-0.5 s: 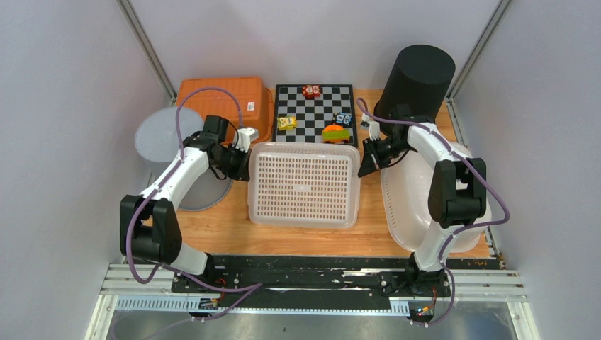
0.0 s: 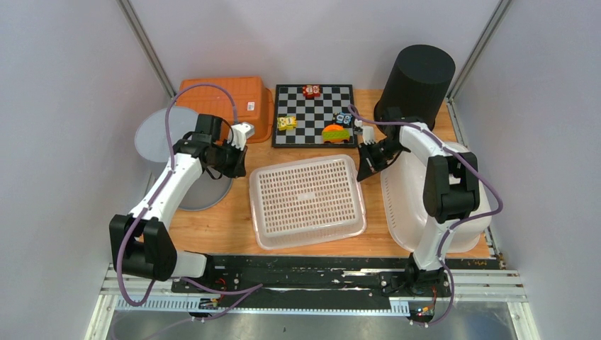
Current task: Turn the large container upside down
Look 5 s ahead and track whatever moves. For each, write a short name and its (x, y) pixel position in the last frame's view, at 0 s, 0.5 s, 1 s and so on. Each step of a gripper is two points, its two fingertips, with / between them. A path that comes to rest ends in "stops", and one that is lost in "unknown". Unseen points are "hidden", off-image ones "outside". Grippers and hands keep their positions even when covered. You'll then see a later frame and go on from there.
white perforated plastic basket: (307, 201) (311, 206) (315, 211) (318, 215) (318, 215) (316, 214) (313, 213) (312, 207) (313, 193) stops
robot's left gripper: (246, 174)/(246, 174) (244, 171)/(245, 171) (244, 170)/(244, 170) (236, 162)/(248, 171) (235, 146)/(255, 166) (230, 157)/(248, 182) stops
robot's right gripper: (358, 180)/(358, 180) (361, 180)/(361, 180) (361, 179)/(365, 178) (357, 163)/(370, 149) (339, 209)/(338, 179) (320, 240)/(308, 211) (309, 240)/(301, 211) (291, 228)/(291, 198) (294, 215)/(301, 188) (297, 217)/(302, 189) (300, 227)/(302, 199)

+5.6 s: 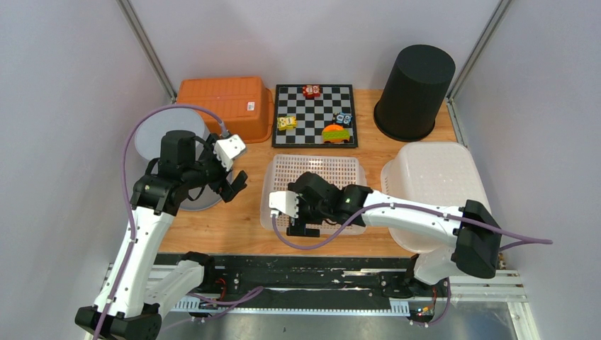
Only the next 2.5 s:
robot's left gripper: (229, 159)/(247, 184) (230, 160)/(248, 185) (229, 161)/(247, 189) (234, 175)/(247, 206) (228, 183)/(240, 220) (211, 190)/(228, 230)
robot's right gripper: (301, 228)/(301, 199) (316, 214)/(318, 182) (348, 202)/(357, 169) (366, 202)/(382, 169) (392, 204)/(417, 170) (407, 234)/(431, 197)

